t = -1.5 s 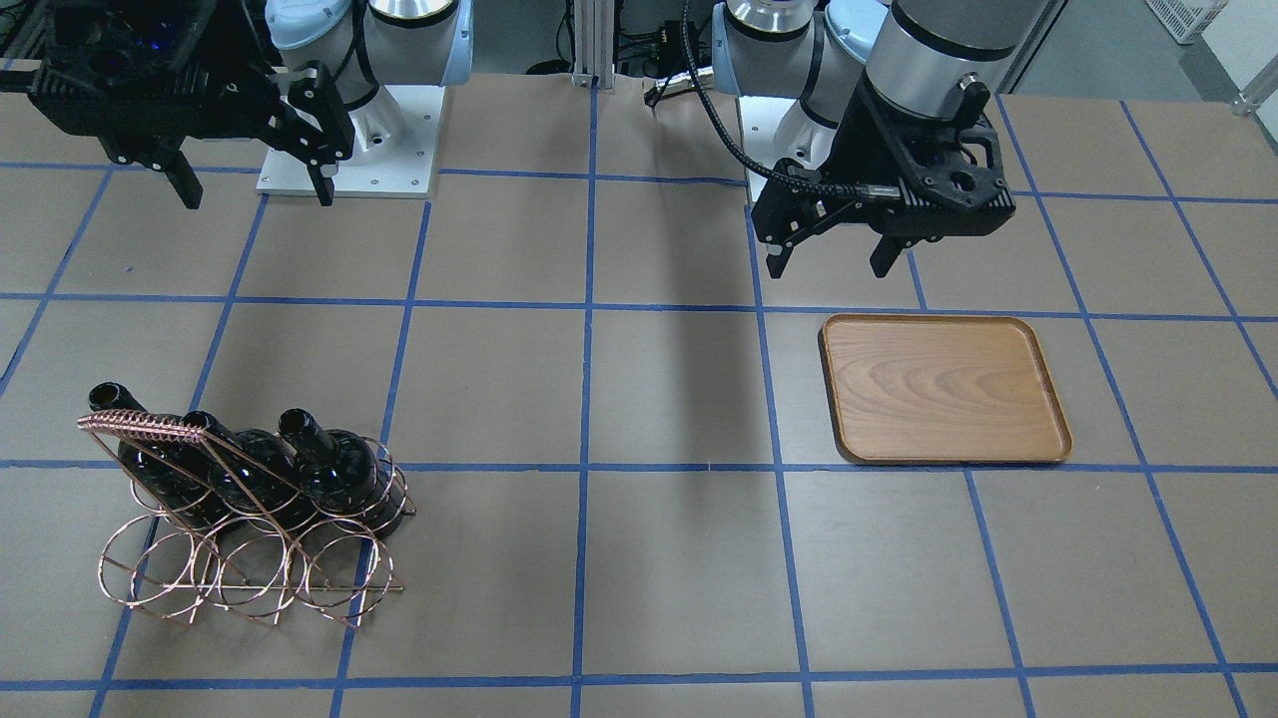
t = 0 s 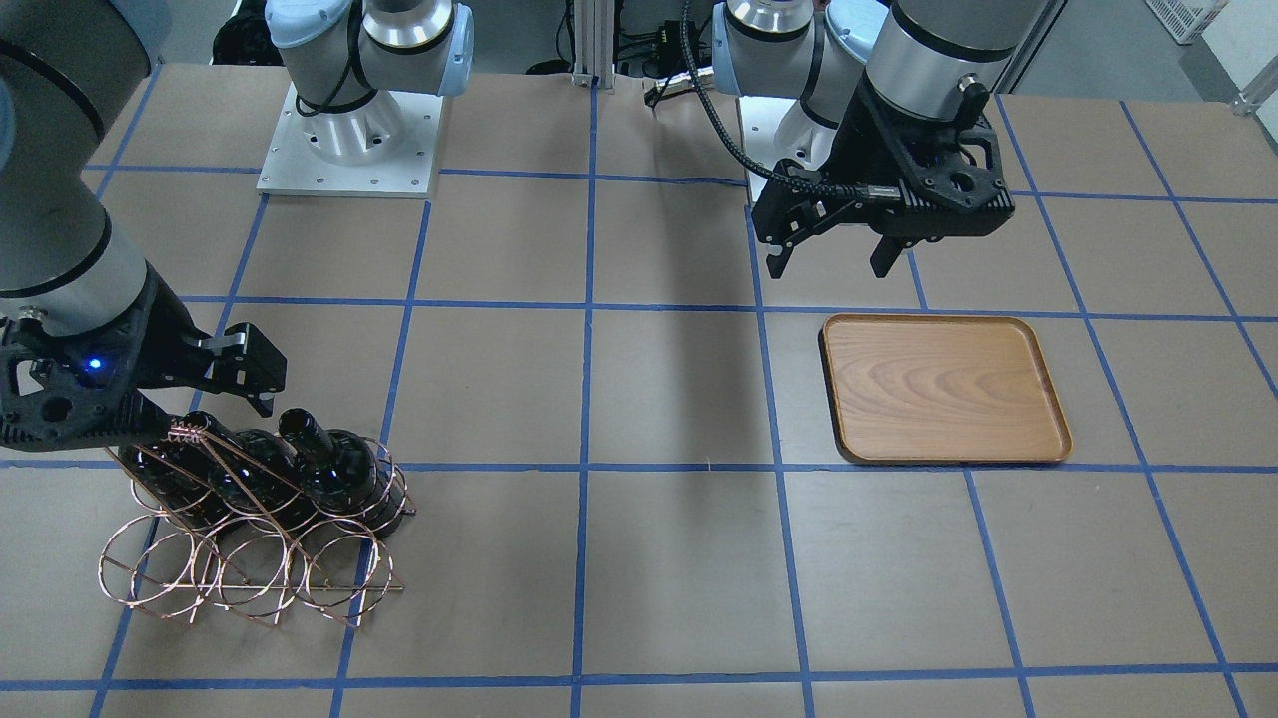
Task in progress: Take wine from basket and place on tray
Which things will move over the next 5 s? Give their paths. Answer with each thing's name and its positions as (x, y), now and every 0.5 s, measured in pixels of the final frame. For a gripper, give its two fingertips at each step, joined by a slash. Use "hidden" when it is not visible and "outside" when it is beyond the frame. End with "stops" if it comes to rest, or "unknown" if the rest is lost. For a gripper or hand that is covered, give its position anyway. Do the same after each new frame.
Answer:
dark wine bottle: (254, 465) (254, 465) (254, 465) (253, 462) (248, 451) (244, 440) (233, 404) (214, 333) (373, 330) (533, 328) (601, 337)
robot's right gripper: (256, 407)/(143, 415) (256, 437)/(147, 447) (253, 440)/(158, 449) (231, 445)/(169, 451) (223, 445)/(180, 450) (213, 431)/(173, 435) (184, 346)/(142, 350) (168, 245)/(123, 248) (349, 185)/(308, 183) (544, 250)/(509, 245) (631, 293)/(600, 287)

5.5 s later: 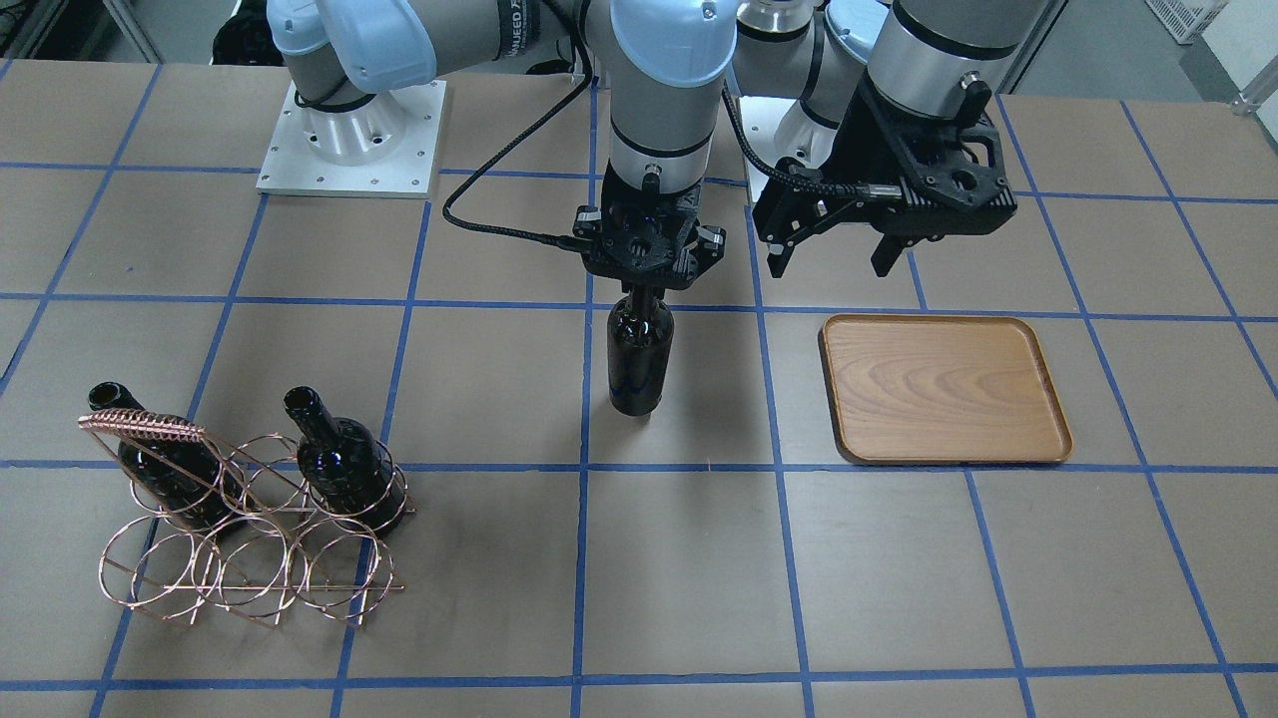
dark wine bottle: (639, 349) (635, 347) (635, 347) (635, 347) (635, 347) (638, 347) (651, 349) (664, 351) (715, 339) (865, 330) (970, 329)
robot's left gripper: (874, 269)/(779, 269) (875, 268)/(779, 269) (875, 268)/(780, 269) (871, 271)/(776, 273) (779, 285)/(686, 292) (678, 282)/(594, 283) (657, 288)/(601, 286) (664, 294)/(634, 292) (762, 274)/(730, 272) (959, 246)/(926, 246) (1050, 273)/(1020, 272)
robot's right gripper: (652, 294)/(622, 289) (649, 295)/(621, 290) (667, 292)/(596, 278) (547, 268)/(446, 260) (343, 236)/(229, 234) (301, 234)/(184, 231) stops

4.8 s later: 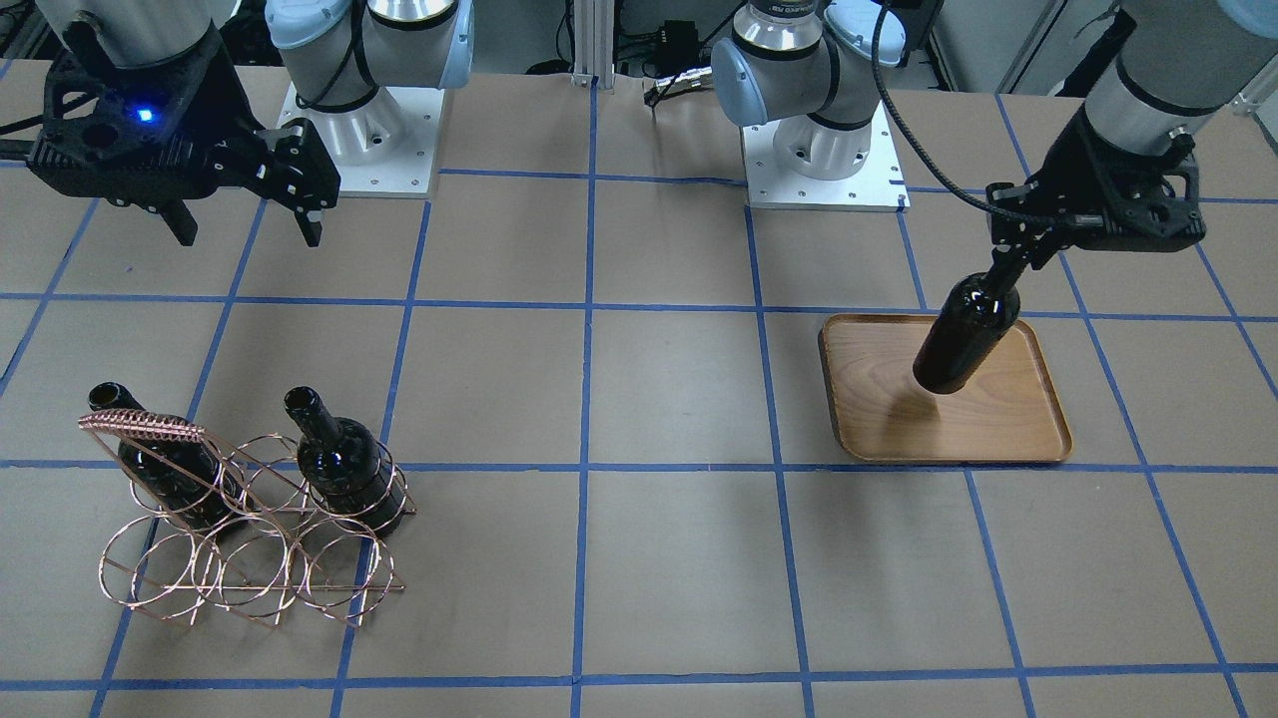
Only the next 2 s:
robot's left gripper: (1015, 259)/(984, 259) (1054, 282)/(1026, 279) (1053, 277)/(1026, 275) (1053, 280)/(1023, 277) (1111, 266)/(1027, 262)
robot's right gripper: (306, 240)/(189, 237) (307, 240)/(190, 238) (304, 247)/(186, 245) (301, 256)/(181, 254) (289, 261)/(200, 261)

